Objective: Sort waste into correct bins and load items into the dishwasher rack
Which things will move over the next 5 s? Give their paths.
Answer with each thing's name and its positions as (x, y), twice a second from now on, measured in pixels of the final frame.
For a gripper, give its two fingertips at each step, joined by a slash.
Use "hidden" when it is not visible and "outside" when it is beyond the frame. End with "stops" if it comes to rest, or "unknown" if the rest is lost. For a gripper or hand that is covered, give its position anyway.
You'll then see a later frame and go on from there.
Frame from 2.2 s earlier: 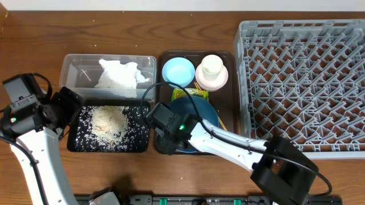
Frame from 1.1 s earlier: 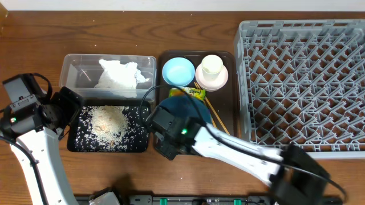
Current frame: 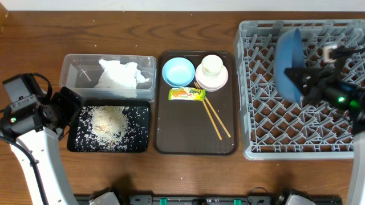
large dark blue bowl: (289, 65) (290, 62) (291, 59) (291, 58) (291, 58) (291, 59) (289, 61) (281, 58) (289, 60) (295, 59) (283, 59)
robot's right gripper: (288, 68)/(288, 68) (296, 57)/(296, 57) (301, 58)/(301, 58) (301, 59)/(301, 59) (296, 66)/(296, 66) (301, 58)/(301, 58) (299, 59)/(299, 59) (286, 49)/(286, 49) (291, 60)/(291, 60) (312, 54)/(312, 54) (288, 47)/(288, 47)

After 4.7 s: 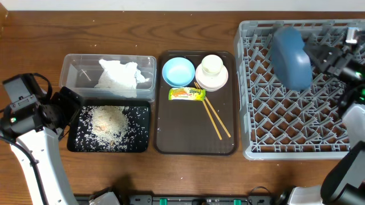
large dark blue bowl: (291, 58) (277, 59) (290, 62) (298, 68) (303, 72) (304, 72) (304, 72) (304, 72) (303, 73) (306, 75) (309, 78)
robot's right gripper: (304, 47)/(304, 47) (291, 53)/(291, 53) (315, 54)/(315, 54) (328, 59)/(328, 59) (337, 64)/(334, 69) (345, 62)/(342, 71) (339, 34)/(337, 42) (276, 22)/(295, 31) (279, 63)/(292, 63) (293, 68)/(306, 68) (297, 68)/(311, 69)

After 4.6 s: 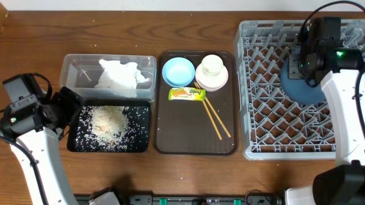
large dark blue bowl: (306, 75) (309, 79) (312, 82) stops
robot's right gripper: (294, 68)/(307, 68) (294, 68)/(308, 69) (258, 70)/(283, 71) (217, 77)/(227, 75) (207, 59)/(219, 55) (200, 59)/(208, 56) (202, 65)/(207, 63) (202, 73)/(204, 72) (204, 73)/(207, 72) stops

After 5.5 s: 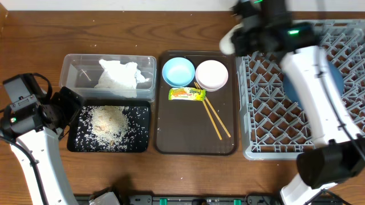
white cup: (232, 40) (241, 41) (239, 47) (240, 44) (253, 39) (256, 38) (232, 55) (218, 68) (215, 72) stops
robot's right gripper: (234, 39)/(234, 39) (248, 39)/(248, 39) (245, 45)/(245, 45) (249, 46)/(249, 46) (258, 49)/(258, 49) (257, 44)/(257, 44) (253, 40)/(253, 40) (252, 46)/(252, 46) (213, 62)/(217, 59) (201, 67)/(208, 60) (199, 77)/(206, 70)

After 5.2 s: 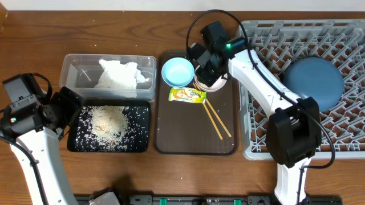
white cup: (213, 73) (213, 73) hidden hidden (242, 30) (240, 40) (239, 45) (240, 45) (243, 44) (247, 43) (247, 42)
robot's right gripper: (200, 81)/(206, 74) (199, 85)/(204, 81) (201, 81)/(201, 81) (204, 56)/(204, 56) (248, 34)/(248, 34) (242, 44)/(242, 44) (243, 45)/(243, 45) (244, 46)/(244, 46) (244, 47)/(244, 47) (251, 50)/(251, 50) (254, 50)/(254, 50)

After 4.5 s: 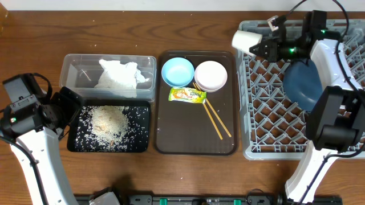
white cup: (247, 43) (247, 42) (247, 41) (248, 41) (249, 42) (250, 42) (250, 41) (252, 44) (253, 52) stops
robot's right gripper: (251, 50)/(251, 50) (254, 50)/(254, 50) (251, 49)/(251, 49) (247, 51)/(247, 51) (253, 53)/(253, 53) (253, 55)/(253, 55) (253, 52)/(253, 52) (255, 61)/(255, 61) (262, 65)/(265, 65) (245, 55)/(252, 53) (195, 84)/(203, 77)

